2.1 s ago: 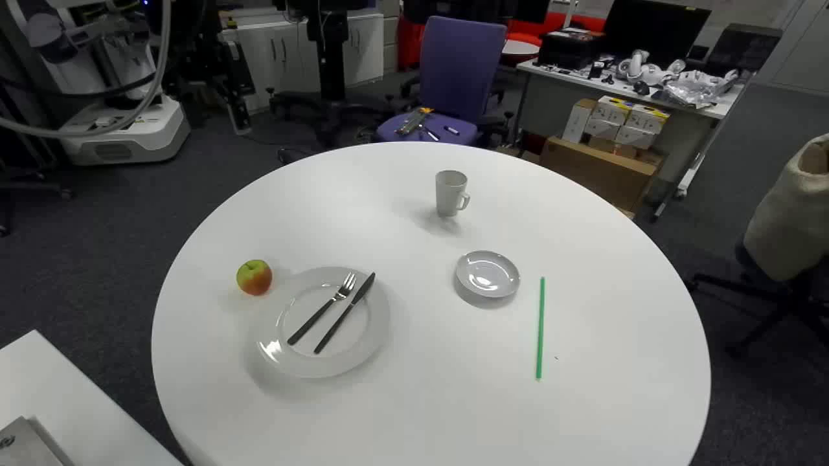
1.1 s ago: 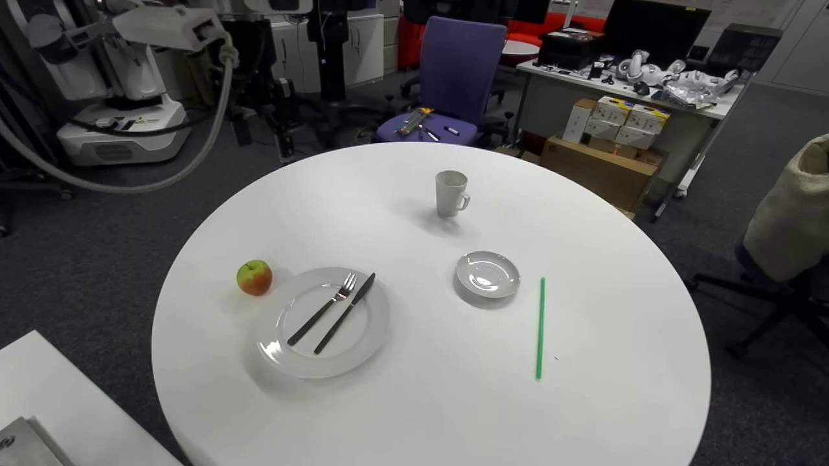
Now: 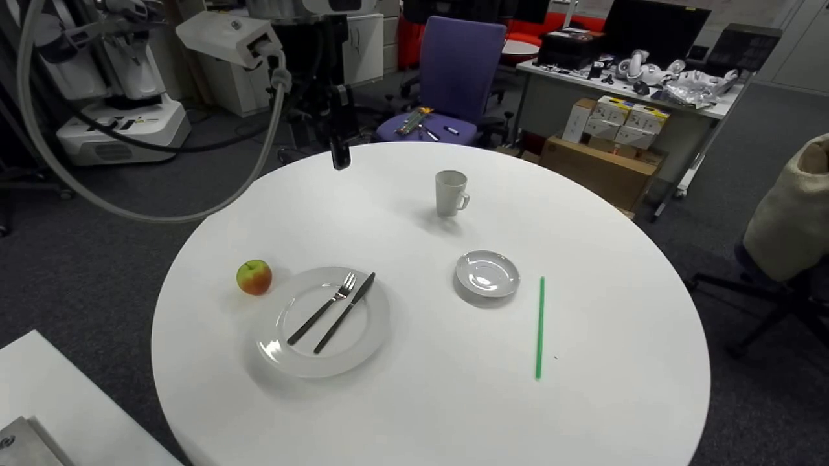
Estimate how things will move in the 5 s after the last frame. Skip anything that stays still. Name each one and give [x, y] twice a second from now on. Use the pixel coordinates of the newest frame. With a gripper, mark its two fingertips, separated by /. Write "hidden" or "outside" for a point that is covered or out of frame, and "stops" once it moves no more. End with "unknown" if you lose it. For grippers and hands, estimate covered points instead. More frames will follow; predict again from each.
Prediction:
gripper: [345, 168]/[307, 149] [378, 173]/[340, 155] [475, 193]/[433, 175] [469, 194]/[430, 170] [464, 187]/[426, 163] [468, 206]/[431, 183] [491, 225]/[454, 206] [491, 232]/[455, 213] [488, 237]/[453, 218] [481, 254]/[448, 234] [475, 270]/[447, 249]

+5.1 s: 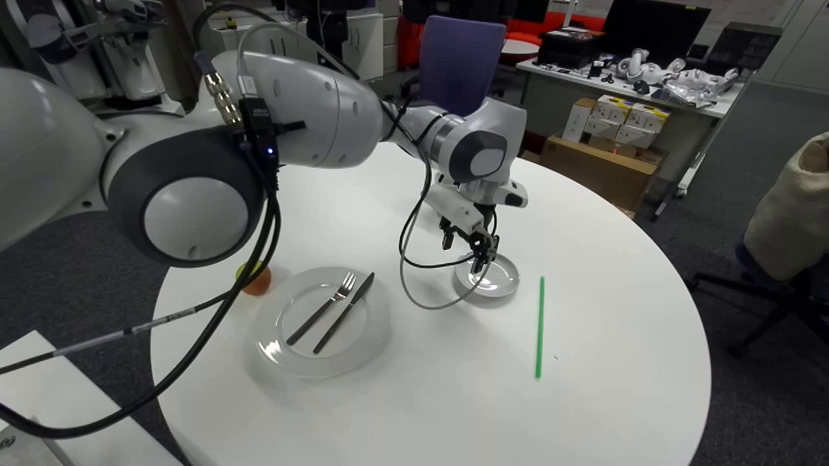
small white saucer: [487, 274] [487, 274] [487, 274] [491, 276] [494, 277] [498, 279] [500, 287] [498, 297] [495, 298] [493, 300] [486, 302]
gripper: [474, 273]/[447, 252] [475, 281]/[450, 259] [476, 285]/[451, 263] [480, 287]/[454, 265] [480, 288]/[458, 269] [479, 287]/[460, 272] [475, 286]/[465, 278] [479, 289]/[461, 275] [474, 284]/[469, 280] stops

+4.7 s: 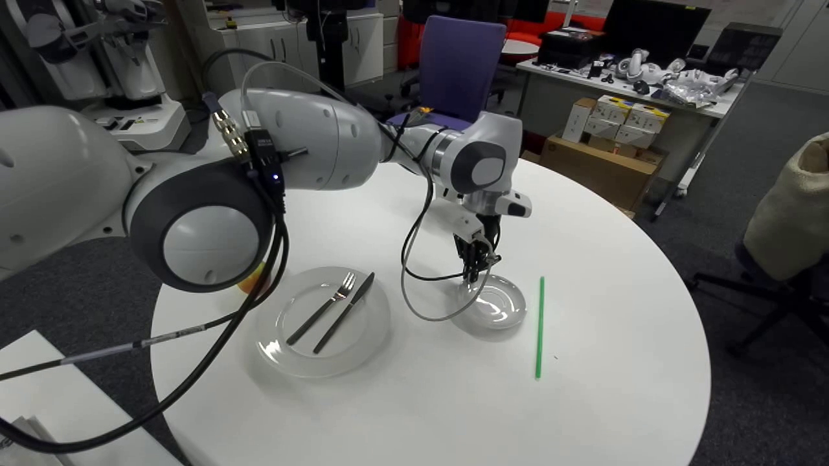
small white saucer: [491, 302] [482, 303] [470, 301] [458, 299] [456, 294] [465, 285] [465, 282] [472, 285] stops
gripper: [471, 283]/[468, 281] [465, 284]/[462, 281] [459, 282]/[457, 280] [455, 280]/[455, 278] [457, 275]/[457, 272] [464, 265]/[464, 262] stops

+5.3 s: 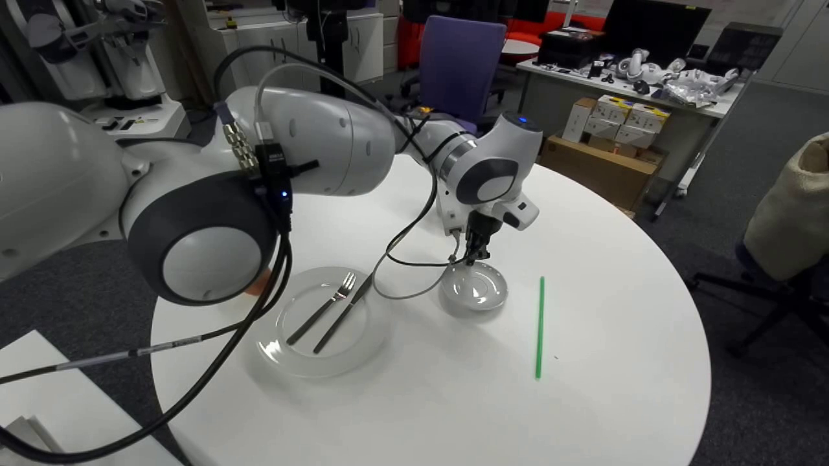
small white saucer: [474, 285] [478, 285] [469, 275] [463, 274] [458, 275] [453, 277] [451, 279] [449, 282] [449, 283] [448, 287] [447, 298]
gripper: [468, 266]/[467, 263] [469, 269]/[468, 265] [475, 277]/[474, 273] [480, 279]/[479, 275] [480, 277]/[479, 273] [468, 283]/[466, 279] [452, 290]/[451, 286] [446, 291]/[445, 288] [445, 293]/[445, 289] [443, 299]/[443, 296] [441, 317]/[441, 316]

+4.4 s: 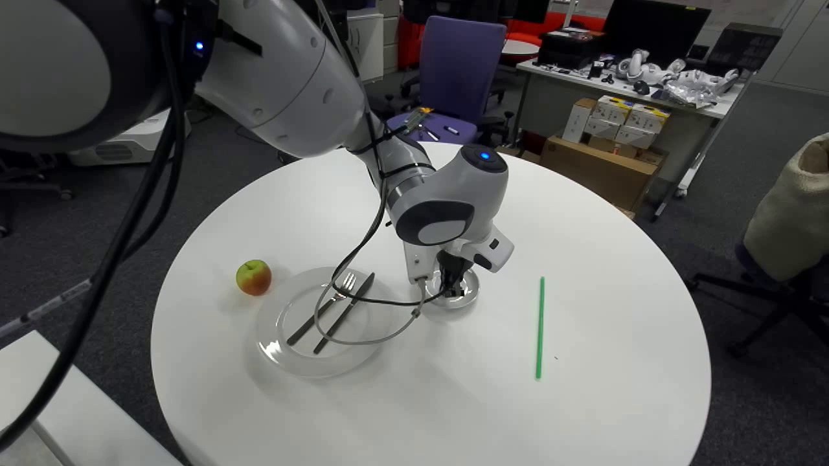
small white saucer: [448, 285] [447, 296] [446, 307] stops
gripper: [445, 296]/[444, 293] [441, 315]/[440, 314] [441, 319]/[441, 318] [442, 320]/[442, 320] [438, 315]/[438, 315] [434, 304]/[434, 303] [435, 283]/[435, 283] [426, 253]/[424, 249] [422, 257]/[414, 246] [462, 246]/[437, 224] [476, 210]/[452, 186]

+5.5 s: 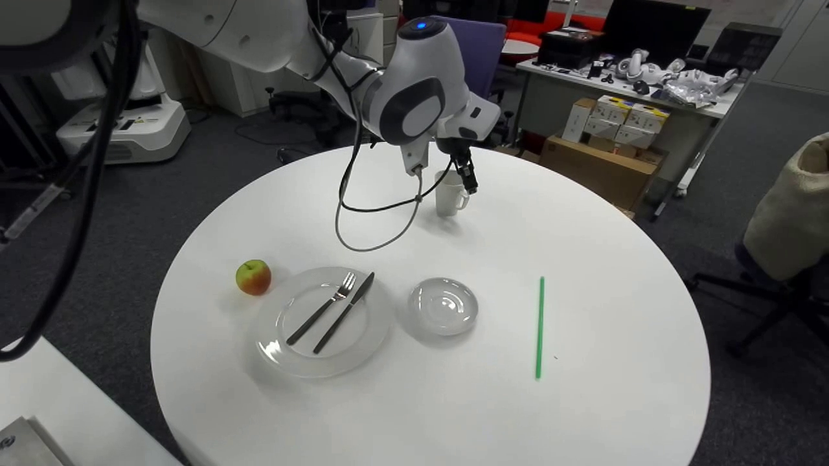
gripper: [473, 192]/[462, 164] [449, 193]/[445, 166] [444, 195]/[443, 169] [445, 198]/[444, 174] [444, 218]/[443, 195] [448, 208]/[447, 184] [451, 196]/[449, 171] [451, 204]/[449, 180] [453, 203]/[452, 189] [455, 196]/[455, 194] [455, 196]/[455, 194]

